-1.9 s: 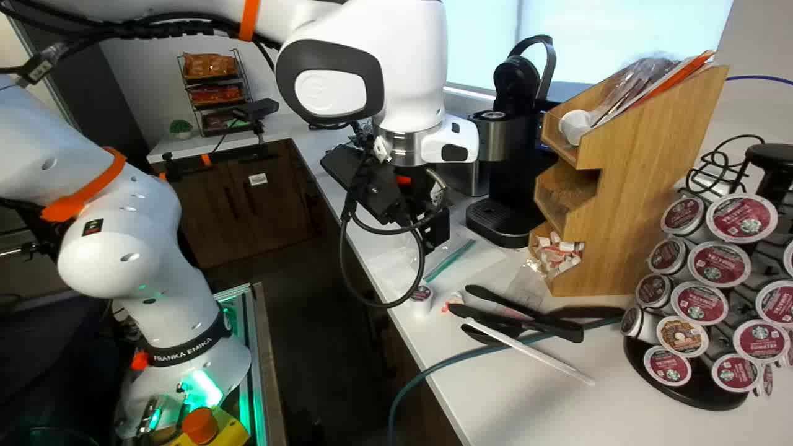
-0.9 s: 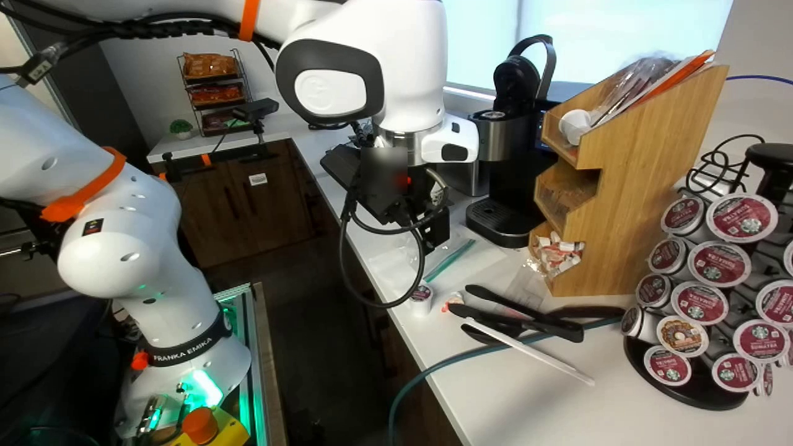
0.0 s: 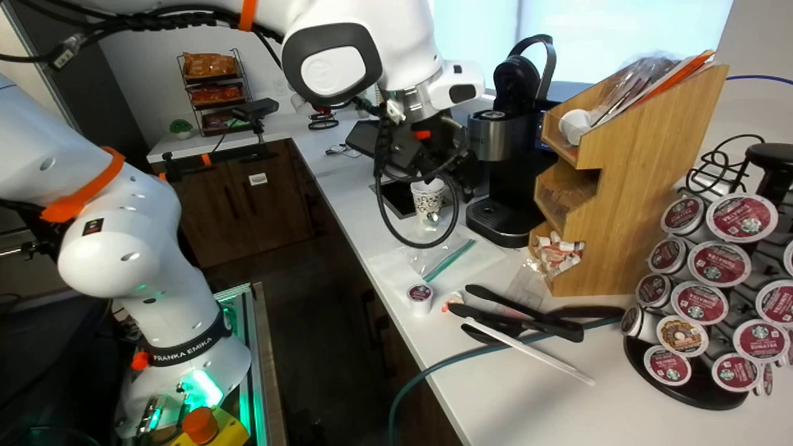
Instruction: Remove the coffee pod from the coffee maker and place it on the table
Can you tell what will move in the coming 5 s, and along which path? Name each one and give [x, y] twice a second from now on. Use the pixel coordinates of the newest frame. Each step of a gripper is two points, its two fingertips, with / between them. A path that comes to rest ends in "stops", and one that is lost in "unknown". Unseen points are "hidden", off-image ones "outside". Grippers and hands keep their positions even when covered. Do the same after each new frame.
gripper: [467, 201]/[431, 184] [471, 129]/[436, 127] [478, 116]/[445, 112] [490, 103]/[462, 96] [494, 101]/[467, 93] [495, 104]/[470, 95] [492, 105]/[467, 95] [490, 101]/[465, 90] [506, 103]/[481, 94] [504, 104]/[479, 100] [497, 108]/[474, 103]

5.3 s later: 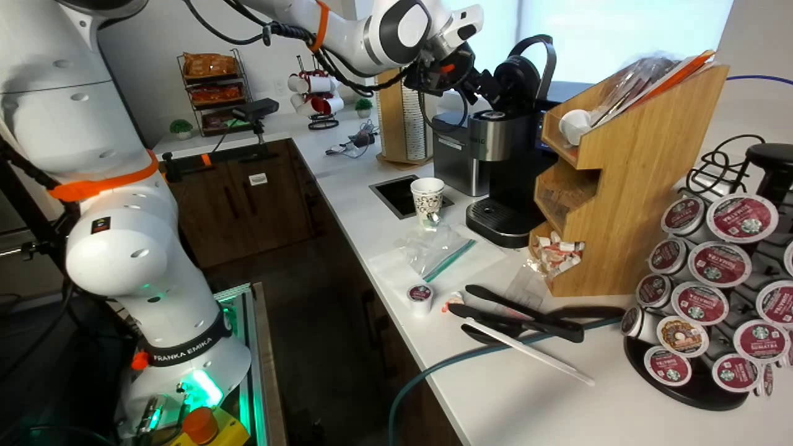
gripper: [499, 109]/[476, 103] [504, 113]/[481, 107] [507, 111]/[484, 105] [506, 112]/[485, 107] [506, 115]/[486, 110] [506, 116]/[492, 112] [506, 116]/[492, 112] [507, 115]/[489, 109] [508, 113]/[500, 110] [502, 103]/[501, 103] [504, 104]/[497, 101]

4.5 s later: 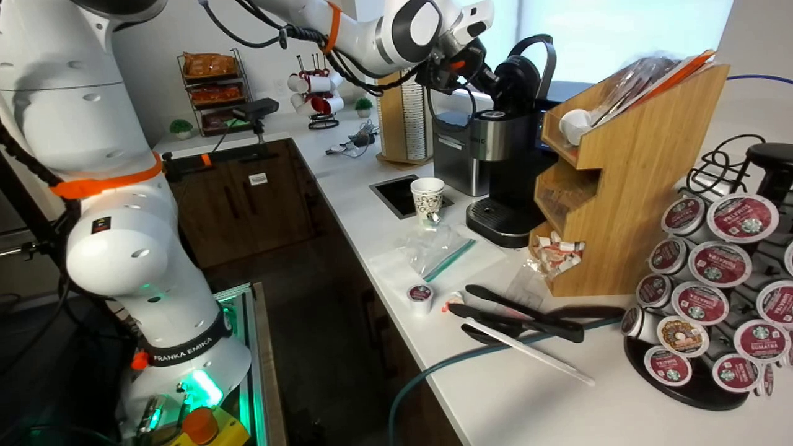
white coffee pod: [492, 121] [492, 121] [492, 121] [492, 121] [492, 121] [492, 121] [493, 118] [492, 103] [473, 89] [452, 121] [449, 156]
gripper: [502, 104]/[502, 104] [504, 103]/[497, 101] [508, 106]/[489, 101] [509, 105]/[485, 101] [506, 111]/[483, 106] [505, 114]/[485, 110] [504, 115]/[491, 112] [507, 91]/[493, 88] [486, 78]/[472, 75] [459, 96]/[448, 89] [449, 151]/[444, 141]

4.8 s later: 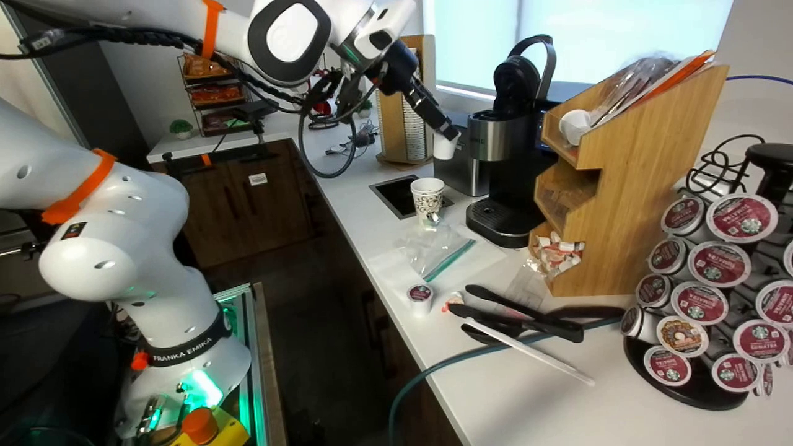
white coffee pod: [445, 146] [455, 170] [465, 194] [473, 216] [472, 232] [478, 240] [485, 246] [491, 252] [492, 263] [501, 264] [506, 266]
gripper: [454, 138]/[447, 129] [454, 160]/[449, 150] [478, 201]/[476, 190] [482, 211]/[482, 199] [475, 229]/[484, 218] [463, 243]/[474, 233] [488, 231]/[491, 221] [495, 247]/[499, 237] [495, 261]/[500, 251] [503, 260]/[509, 250] [511, 261]/[516, 251]

